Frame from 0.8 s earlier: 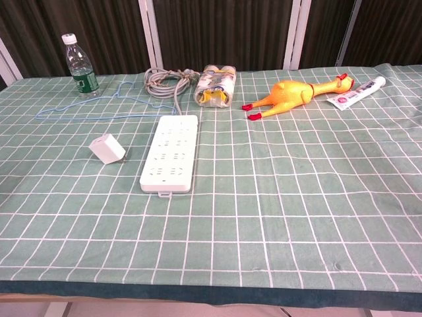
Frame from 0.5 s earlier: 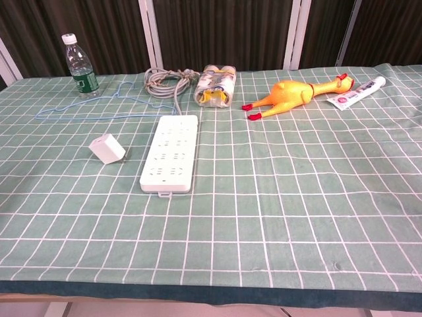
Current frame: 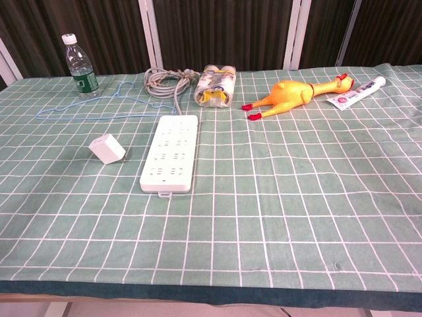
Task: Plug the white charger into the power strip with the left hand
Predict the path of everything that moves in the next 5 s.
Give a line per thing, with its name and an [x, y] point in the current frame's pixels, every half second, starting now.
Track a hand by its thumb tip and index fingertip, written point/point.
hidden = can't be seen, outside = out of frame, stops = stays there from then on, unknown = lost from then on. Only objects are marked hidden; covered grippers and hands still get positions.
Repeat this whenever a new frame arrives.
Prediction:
white charger: [107, 149] [107, 149] [107, 149] [107, 149] [120, 135] [144, 125] [157, 124] [157, 128] [157, 130] [159, 131] [165, 131]
left robot hand: outside [82, 135]/[106, 106] [105, 147]/[118, 131] [104, 150]/[113, 136] [117, 137]/[125, 122] [142, 125]/[150, 111] [155, 125]/[163, 112] [155, 129]/[163, 116] [155, 131]/[163, 118] [157, 134]/[166, 120] [163, 134]/[172, 121]

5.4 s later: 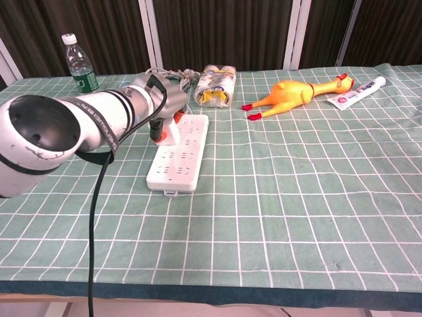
left robot hand: [165, 135]/[175, 122] [166, 132]/[189, 104] [167, 127]/[187, 104] [188, 85]/[193, 85] [185, 69]/[191, 67] [187, 79]/[193, 76] [194, 84]/[200, 81] [197, 86]/[202, 83] [181, 64]/[193, 60] [160, 33]/[181, 27] outside

